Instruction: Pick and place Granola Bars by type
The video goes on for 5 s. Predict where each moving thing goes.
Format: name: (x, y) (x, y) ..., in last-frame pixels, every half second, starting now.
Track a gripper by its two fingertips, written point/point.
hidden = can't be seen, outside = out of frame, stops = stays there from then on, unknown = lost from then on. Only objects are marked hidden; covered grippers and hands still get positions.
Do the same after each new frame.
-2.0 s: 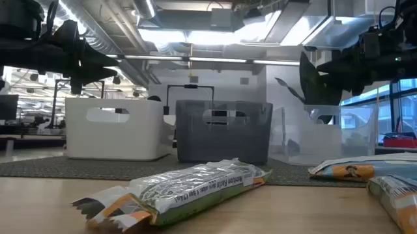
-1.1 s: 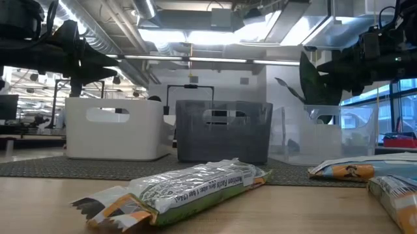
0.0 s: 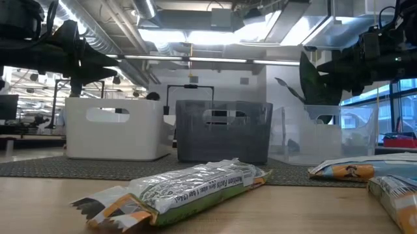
robot's left gripper: (117, 72)/(118, 64) (117, 72)/(118, 64) (117, 72)/(118, 64) (117, 72)/(118, 65) (117, 72)/(118, 64) (117, 72)/(118, 65) (117, 72)/(118, 64) (117, 73)/(118, 65) (117, 72)/(118, 65) (117, 55)/(118, 49) (108, 76)/(111, 75)
robot's right gripper: (316, 71)/(316, 80) (316, 71)/(316, 80) (316, 71)/(316, 80) (316, 71)/(316, 80) (316, 71)/(316, 80) (316, 71)/(316, 80) (316, 66)/(316, 79) (323, 50)/(316, 65) (323, 50)/(316, 65) (322, 53)/(316, 65) (318, 57)/(315, 67)

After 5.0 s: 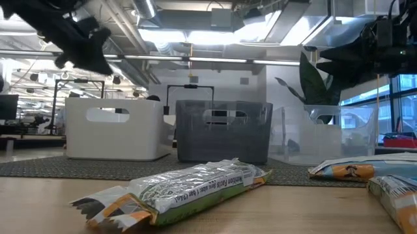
blue and red granola bar: hidden hidden hidden hidden hidden hidden (77, 147) (104, 121) (130, 96) (161, 63) (166, 51)
robot's left gripper: (108, 76)/(111, 75) (96, 116)/(100, 116) (90, 122)/(99, 123) (87, 125)/(104, 124) (76, 143)/(95, 143) (75, 147)/(91, 148) (79, 146)/(89, 147) (90, 139)/(97, 140) (129, 100)/(135, 98) (175, 63)/(178, 57) (178, 49)/(180, 42)

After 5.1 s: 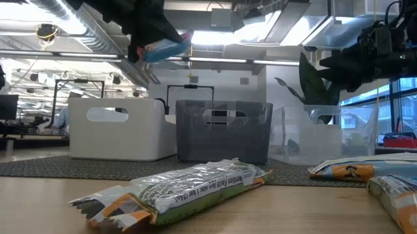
blue and red granola bar: (166, 49) (144, 72) (141, 82) (142, 104) hidden hidden hidden hidden hidden hidden hidden
robot's left gripper: (178, 49)/(180, 41) (151, 80)/(155, 75) (150, 89)/(155, 86) (146, 108)/(153, 108) (146, 109)/(152, 108) (150, 96)/(153, 95) (162, 77)/(163, 76) (166, 45)/(166, 40) (160, 51)/(161, 47) stops
robot's right gripper: (318, 65)/(315, 75) (318, 65)/(315, 75) (317, 68)/(315, 78) (317, 70)/(316, 80) (317, 70)/(316, 80) (336, 21)/(322, 36) (323, 15)/(313, 30) (303, 11)/(295, 24) (294, 27)/(289, 33) (304, 24)/(290, 36) (352, 62)/(331, 76)

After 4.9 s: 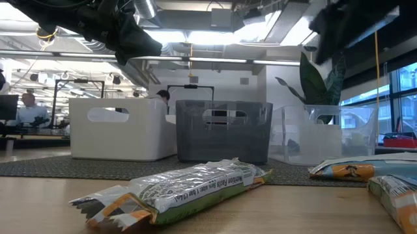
blue and orange granola bar: (379, 168) (379, 168) (379, 168) (381, 164) (373, 123) (330, 64) (316, 96) (303, 114) (298, 118) (298, 118) (299, 126)
robot's right gripper: (341, 49)/(321, 64) (411, 124)/(374, 126) outside/(402, 176) outside outside/(415, 135) (324, 47)/(324, 46) (322, 100)/(325, 96) (298, 123)/(301, 120) stops

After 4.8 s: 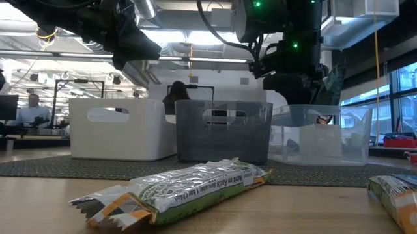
blue and orange granola bar: (298, 118) (300, 139) (300, 151) stops
robot's left gripper: (159, 55)/(160, 50) (159, 55)/(160, 50) (159, 48)/(158, 42) (135, 43)/(133, 37) (60, 98)/(62, 94) (53, 109)/(54, 105) (54, 109)/(54, 105) (64, 110)/(65, 105) (44, 108)/(47, 95) outside outside
robot's right gripper: (298, 125)/(301, 122) (302, 126)/(305, 120) (325, 108)/(314, 105) (328, 3)/(311, 24) outside outside outside outside stops

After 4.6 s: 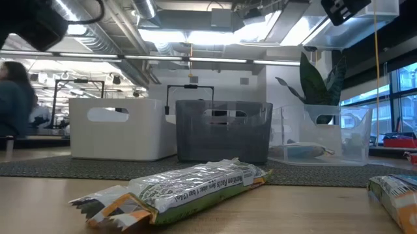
blue and silver granola bar: hidden hidden hidden hidden hidden hidden hidden (99, 64) (193, 65) (210, 93) (211, 112)
robot's left gripper: outside outside outside outside outside outside outside (141, 50)/(144, 39) (198, 64)/(202, 60) (210, 95)/(214, 92) (209, 111)/(214, 109)

